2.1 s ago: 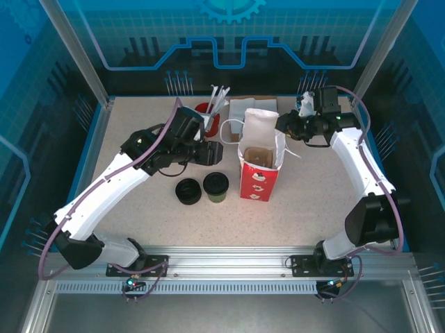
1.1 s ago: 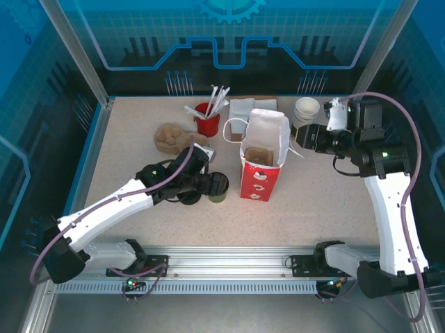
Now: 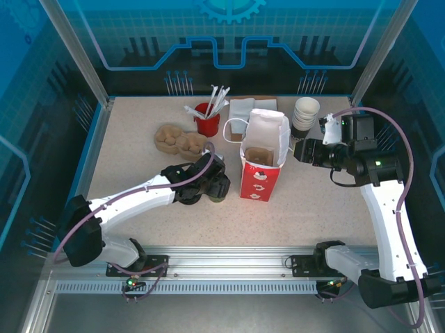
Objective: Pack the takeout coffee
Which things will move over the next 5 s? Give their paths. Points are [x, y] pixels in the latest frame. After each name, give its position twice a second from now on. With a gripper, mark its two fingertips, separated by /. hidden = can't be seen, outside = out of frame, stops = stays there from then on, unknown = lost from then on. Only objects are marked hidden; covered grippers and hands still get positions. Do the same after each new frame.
green coffee cup with black lid: [216, 187] [216, 187] [216, 187] [216, 187] [217, 187] [218, 187] [217, 189] [214, 186] [212, 179] [214, 174] [216, 169]
robot's left gripper: [205, 179]/[223, 185] [206, 179]/[226, 185] [207, 179]/[227, 186] [207, 178]/[227, 185] [207, 179]/[227, 185] [209, 180]/[226, 185] [209, 182]/[225, 187] [203, 178]/[220, 183] [197, 169]/[213, 177] [199, 163]/[215, 171] [202, 158]/[218, 167]
robot's right gripper: [295, 150]/[308, 152] [295, 150]/[308, 152] [296, 150]/[308, 152] [296, 150]/[308, 153] [296, 151]/[308, 153] [296, 151]/[308, 153] [289, 136]/[301, 137] [275, 111]/[287, 106] [270, 111]/[280, 103] [265, 117]/[273, 110] [264, 117]/[266, 115]

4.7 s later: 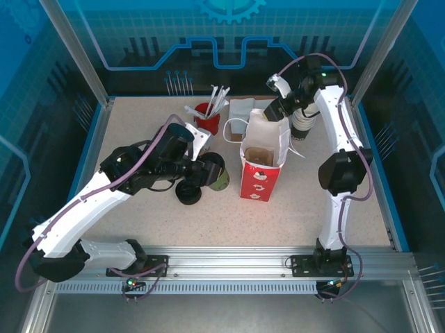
green coffee cup with black lid: [215, 171] [217, 167] [219, 162] [227, 157] [235, 154] [239, 153] [242, 152] [245, 153] [246, 160] [244, 162] hidden
red and white paper bag: [263, 155] [263, 155] [258, 159] [250, 167] [244, 172] [241, 173] [240, 173] [237, 175] [238, 172] [237, 169] [237, 166]
brown cardboard cup carrier: [259, 162] [259, 162] [256, 166] [250, 173] [244, 178] [242, 179] [241, 179] [239, 180] [238, 178] [236, 177] [236, 175]
robot's left gripper: [200, 161]/[217, 170] [202, 157]/[218, 166] [203, 150]/[219, 160] [210, 144]/[225, 155] [220, 143]/[236, 153] [227, 141]/[242, 150] [229, 142]/[245, 151] [232, 144]/[248, 153] [235, 151]/[251, 159] [233, 154]/[248, 163] [234, 156]/[250, 165]
robot's right gripper: [263, 117]/[270, 111] [264, 116]/[265, 115] [262, 120]/[262, 120] [255, 131]/[256, 131] [255, 134]/[256, 134] [256, 135]/[256, 135] [254, 135]/[254, 135] [252, 137]/[252, 137] [253, 134]/[253, 134] [251, 132]/[252, 132] [248, 131]/[248, 131]

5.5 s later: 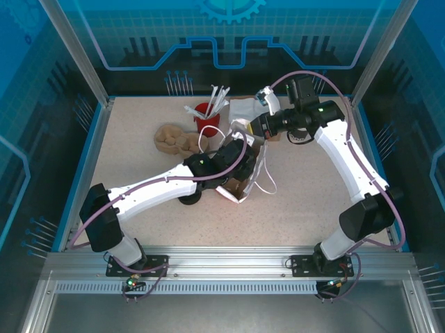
robot's left gripper: [232, 155]/[248, 163] [234, 150]/[250, 157] [233, 146]/[249, 153] [234, 146]/[250, 153] [233, 146]/[249, 152] stops

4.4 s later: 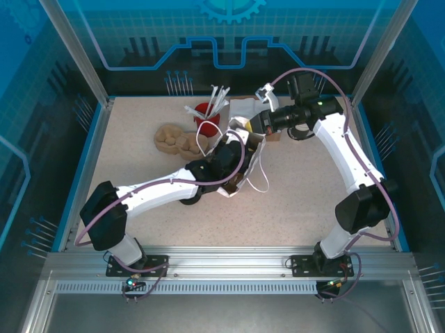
red and white paper bag: [236, 157] [235, 156] [235, 156] [232, 163] [229, 171] [228, 173] [228, 171] [229, 168] [232, 166] [234, 165] [236, 166]
brown cardboard cup carrier: [236, 169] [236, 169] [236, 169] [232, 173] [229, 177] [228, 178] [228, 177] [229, 176] [231, 174] [233, 173] [236, 172]
robot's left gripper: [230, 145]/[247, 151] [231, 145]/[247, 151] [230, 146]/[246, 152] [227, 153]/[243, 158] [226, 161]/[241, 167] [225, 161]/[240, 166] [226, 161]/[241, 165] [226, 160]/[241, 163] [230, 158]/[245, 162] [232, 158]/[247, 161] [233, 157]/[250, 160]
robot's right gripper: [247, 128]/[247, 128] [246, 128]/[246, 128] [245, 128]/[245, 128] [244, 132]/[244, 132] [245, 138]/[245, 138] [246, 139]/[246, 139] [246, 138]/[248, 138] [258, 121]/[263, 122] [266, 127]/[273, 132] [269, 136]/[277, 143] [263, 137]/[272, 145]

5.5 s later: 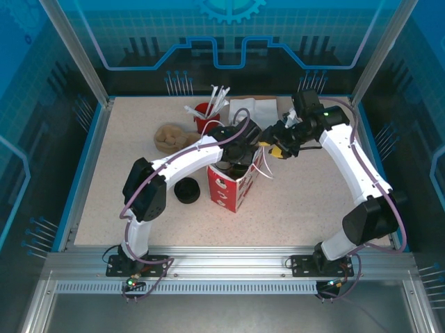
robot's left gripper: [233, 157]/[250, 160] [233, 154]/[254, 158] [231, 153]/[254, 157] [238, 145]/[260, 148] [239, 132]/[261, 134] [207, 116]/[230, 115] [185, 112]/[207, 107] [179, 113]/[201, 106] [169, 109]/[190, 102] [171, 89]/[192, 85] [178, 79]/[195, 75]
robot's right gripper: [260, 145]/[269, 152] [265, 150]/[266, 150] [268, 148]/[268, 148] [268, 145]/[269, 146] [268, 143]/[268, 143] [260, 140]/[260, 140] [255, 140]/[257, 141] [252, 140]/[254, 142] [251, 136]/[256, 140] [272, 114]/[278, 118] [284, 112]/[290, 114]

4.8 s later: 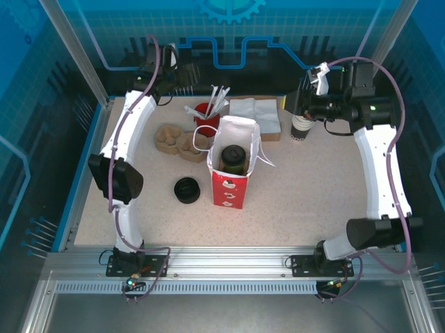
white wrapped straw: [210, 105] [210, 105] [210, 105] [210, 105] [209, 107] [209, 107] [208, 99] [207, 89] [210, 79] [218, 109] [223, 143]
robot's left gripper: [174, 78]/[193, 74] [185, 84]/[199, 80] [199, 86]/[212, 85] [207, 89]/[218, 90] [210, 91]/[218, 92] [212, 91]/[217, 92] [211, 85]/[214, 85] [207, 74]/[208, 74] [201, 47]/[203, 48] [216, 77]/[218, 79] [224, 122]/[225, 124]
robot's right gripper: [281, 104]/[287, 107] [287, 131]/[294, 133] [287, 139]/[294, 140] [286, 139]/[293, 141] [285, 143]/[292, 144] [284, 144]/[292, 145] [284, 146]/[292, 147] [284, 145]/[292, 146] [284, 142]/[292, 142] [287, 137]/[295, 137] [286, 136]/[295, 136]

